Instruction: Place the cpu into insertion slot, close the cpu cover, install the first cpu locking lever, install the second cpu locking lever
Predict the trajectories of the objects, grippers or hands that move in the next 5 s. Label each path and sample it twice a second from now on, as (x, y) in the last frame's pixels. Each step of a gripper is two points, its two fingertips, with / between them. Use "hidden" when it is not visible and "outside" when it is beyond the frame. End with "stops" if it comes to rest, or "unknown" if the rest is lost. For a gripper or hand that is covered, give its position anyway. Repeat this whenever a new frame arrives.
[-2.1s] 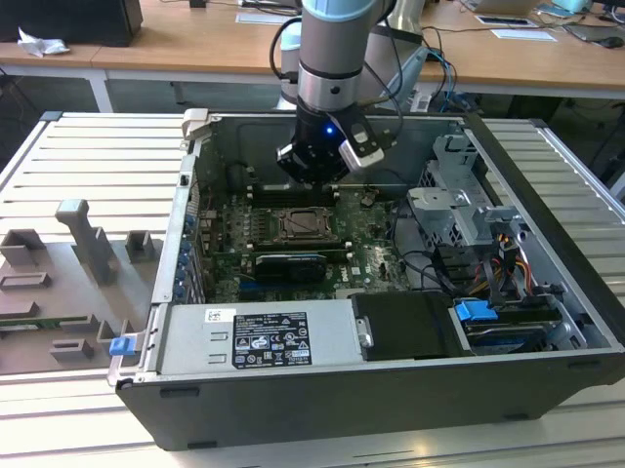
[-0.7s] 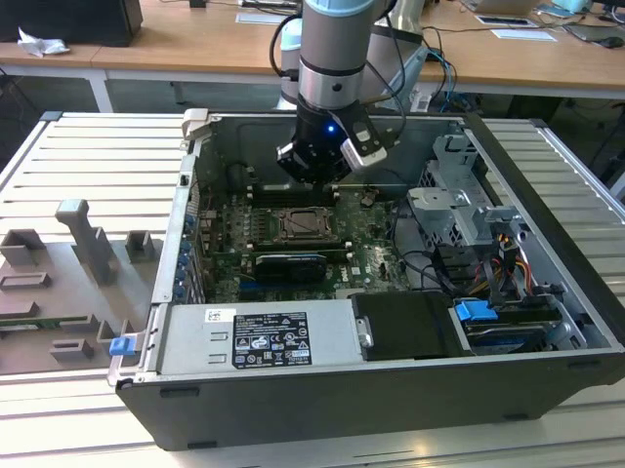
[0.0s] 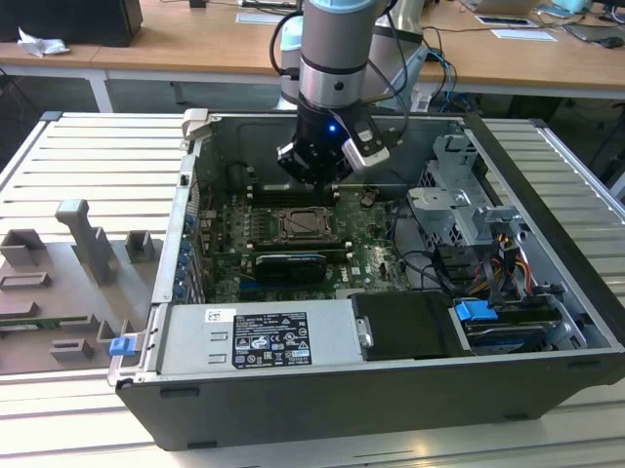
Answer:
gripper: (317, 203)/(317, 203) (318, 206)/(318, 206) (319, 203)/(318, 203) (319, 207)/(319, 208) (320, 211)/(320, 211) (321, 215)/(320, 215) (320, 214)/(320, 214) (321, 218)/(320, 218) (321, 222)/(321, 222) (317, 225)/(317, 225) (311, 230)/(310, 230)

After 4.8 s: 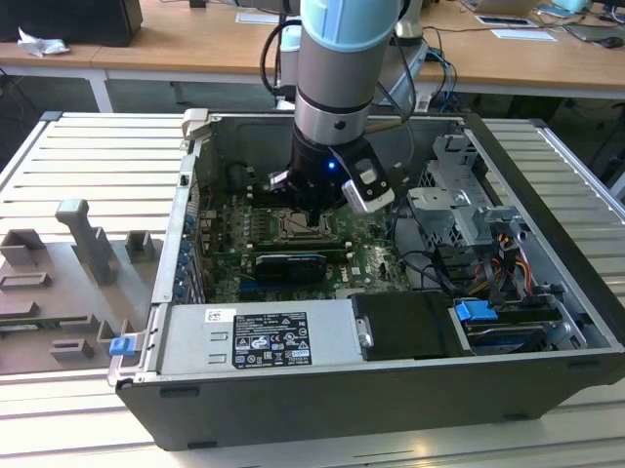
gripper: (313, 227)/(312, 227) (308, 231)/(307, 231) (306, 232)/(306, 232) (302, 233)/(301, 233) (300, 234)/(300, 234) (299, 235)/(299, 235) (296, 236)/(296, 236) (292, 240)/(292, 240) (292, 240)/(292, 240) (290, 241)/(290, 241) (286, 240)/(286, 240)

